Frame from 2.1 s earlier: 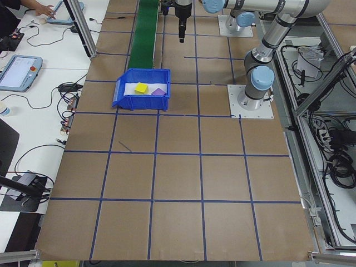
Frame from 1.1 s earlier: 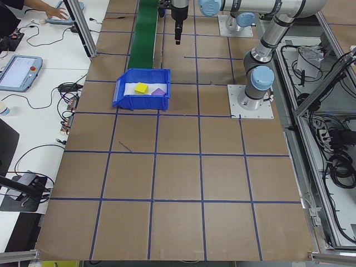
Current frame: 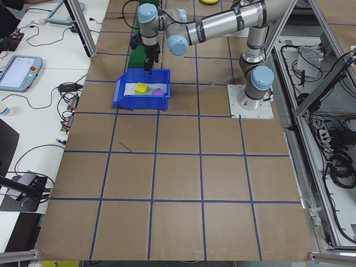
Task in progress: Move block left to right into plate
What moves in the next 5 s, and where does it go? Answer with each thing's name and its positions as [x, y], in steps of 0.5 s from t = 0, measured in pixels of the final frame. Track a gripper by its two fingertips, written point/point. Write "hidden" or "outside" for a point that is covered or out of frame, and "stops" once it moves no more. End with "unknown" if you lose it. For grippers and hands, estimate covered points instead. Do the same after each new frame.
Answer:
yellow block: [141, 88] [141, 88] [141, 88] [141, 88] [141, 88] [143, 80] [147, 61] [146, 56] [142, 57] [138, 57] [138, 57]
robot's left gripper: [150, 73]/[156, 63] [138, 83]/[146, 73] [135, 90]/[143, 81] [135, 93]/[143, 83] [141, 92]/[144, 89] [140, 83]/[142, 80] [148, 59]/[150, 56] [143, 54]/[144, 51] [138, 55]/[140, 52] [136, 62]/[142, 51] [138, 59]/[143, 47]

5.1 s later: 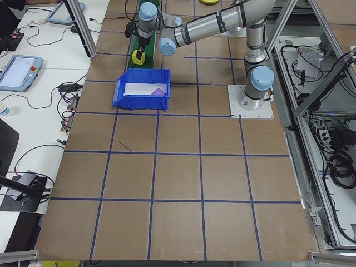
yellow block: [139, 57] [139, 54] [139, 51] [140, 47] [140, 44] [141, 40] [142, 37] [142, 34] [143, 32] [143, 30] hidden
purple block: [159, 93] [159, 93] [159, 93] [159, 93] [159, 93] [159, 93] [159, 93] [159, 93] [159, 93] [158, 90] [154, 75]
robot's left gripper: [140, 58]/[144, 47] [144, 70]/[149, 59] [146, 81]/[154, 71] [149, 87]/[160, 78] [149, 92]/[160, 83] [149, 93]/[160, 85] [150, 95]/[161, 86] [151, 97]/[162, 88] [154, 97]/[159, 92] [151, 95]/[156, 91] [144, 79]/[149, 75]
robot's right gripper: outside outside outside outside outside outside outside outside [149, 1]/outside [150, 5]/[152, 3] [143, 4]/[145, 4]

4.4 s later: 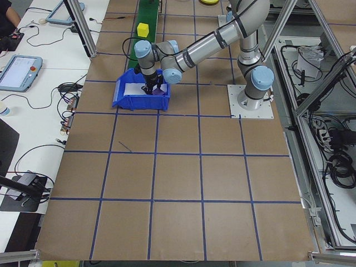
yellow block: [143, 30] hidden hidden hidden hidden [145, 14] hidden hidden [148, 7] hidden hidden
purple block: [159, 93] [155, 78] [151, 62] [147, 47] [145, 48] [143, 52] [142, 53] [141, 50] [141, 47] [141, 43] [141, 40]
robot's left gripper: [153, 95]/[157, 92] [145, 83]/[150, 80] [141, 57]/[146, 53] [141, 44]/[146, 40] [138, 51]/[143, 47] [134, 56]/[143, 47] [134, 56]/[143, 47] [141, 53]/[150, 44] [164, 45]/[171, 34] [171, 42]/[178, 32] [173, 41]/[180, 31]
robot's right gripper: [150, 4]/[152, 2] [145, 4]/[146, 4] [141, 4]/[143, 5] [141, 6]/[143, 7] [141, 9]/[143, 10] [141, 11]/[144, 12] [142, 12]/[144, 13] [142, 14]/[144, 14] [144, 11]/[145, 10] outside outside

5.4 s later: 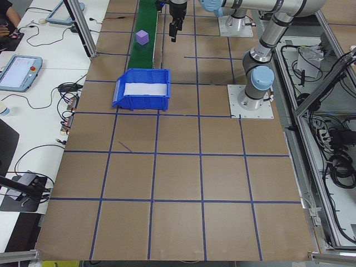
purple block: [142, 37] [142, 34] [143, 31] [143, 28] [144, 25] [144, 22] [145, 19] [145, 17] [146, 14] [148, 13] [150, 11]
robot's right gripper: outside outside outside outside outside outside [141, 7]/[144, 7] [141, 10]/[143, 10] [141, 13]/[145, 13] [145, 17]/[149, 15] [148, 15]/[150, 12]

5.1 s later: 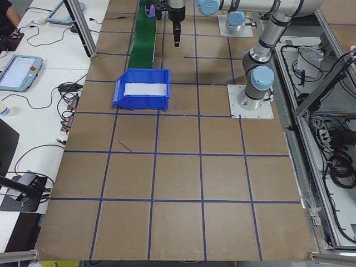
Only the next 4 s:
purple block: [150, 11] [151, 7] [152, 3] hidden hidden hidden hidden hidden hidden
robot's right gripper: [148, 15]/[150, 11] [151, 13]/[150, 9] [152, 8]/[152, 6] outside outside outside outside outside outside

